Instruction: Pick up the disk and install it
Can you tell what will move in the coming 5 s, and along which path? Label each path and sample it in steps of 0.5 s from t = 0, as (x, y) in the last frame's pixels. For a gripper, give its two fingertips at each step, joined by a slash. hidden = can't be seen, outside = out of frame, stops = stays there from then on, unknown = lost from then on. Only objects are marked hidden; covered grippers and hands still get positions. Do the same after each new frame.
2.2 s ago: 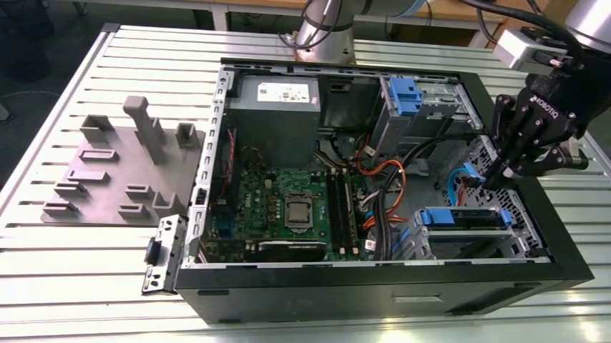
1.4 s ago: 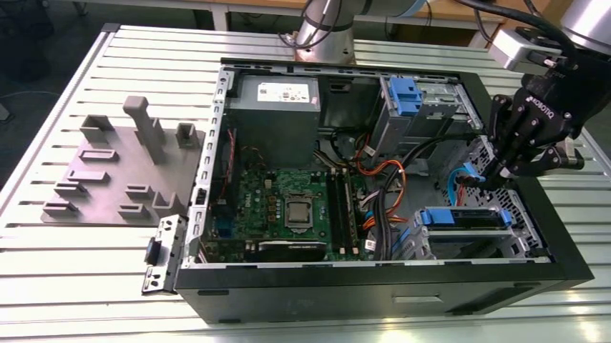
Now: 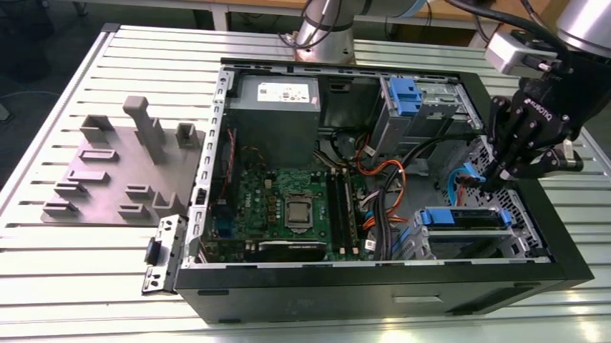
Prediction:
gripper: (490, 183)/(493, 187) (492, 185)/(494, 189) (491, 187)/(493, 190) (491, 189)/(493, 193) (492, 194)/(494, 198) stops

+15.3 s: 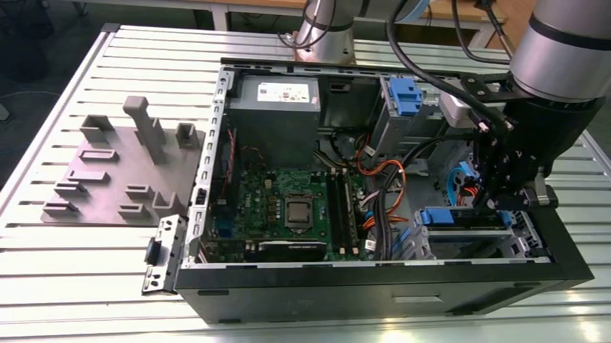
gripper: (482, 208)/(484, 212) (482, 208)/(484, 213) (484, 203)/(489, 212) (485, 202)/(490, 210) (488, 206)/(488, 206) (488, 206)/(488, 206) (488, 206)/(488, 206) (488, 206)/(488, 206) (491, 202)/(492, 202) (498, 196)/(498, 196) (493, 194)/(493, 195)

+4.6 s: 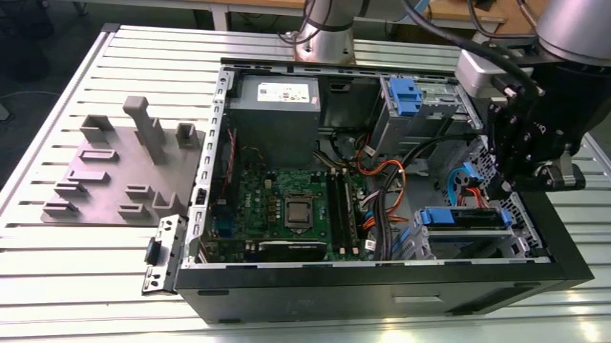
gripper: (498, 195)/(498, 196) (493, 194)/(493, 194) (495, 191)/(495, 191) (493, 190)/(493, 190) (491, 187)/(491, 188) (489, 183)/(489, 184) (487, 181)/(487, 182) (486, 182)/(487, 182) (486, 182)/(486, 183) (482, 180)/(485, 185) (477, 175)/(483, 184)

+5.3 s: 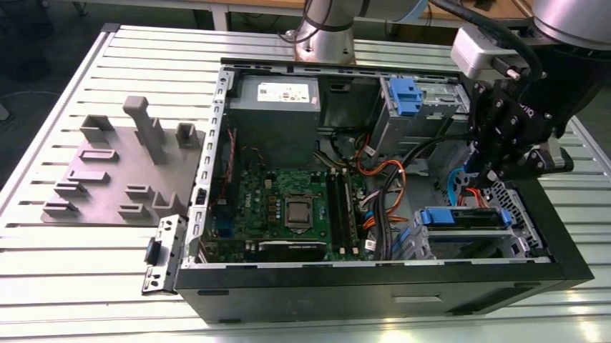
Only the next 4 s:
gripper: (473, 172)/(481, 186) (469, 170)/(476, 184) (467, 167)/(474, 182) (468, 173)/(476, 188) (469, 175)/(476, 190) (468, 175)/(475, 190) (469, 178)/(471, 183) stops

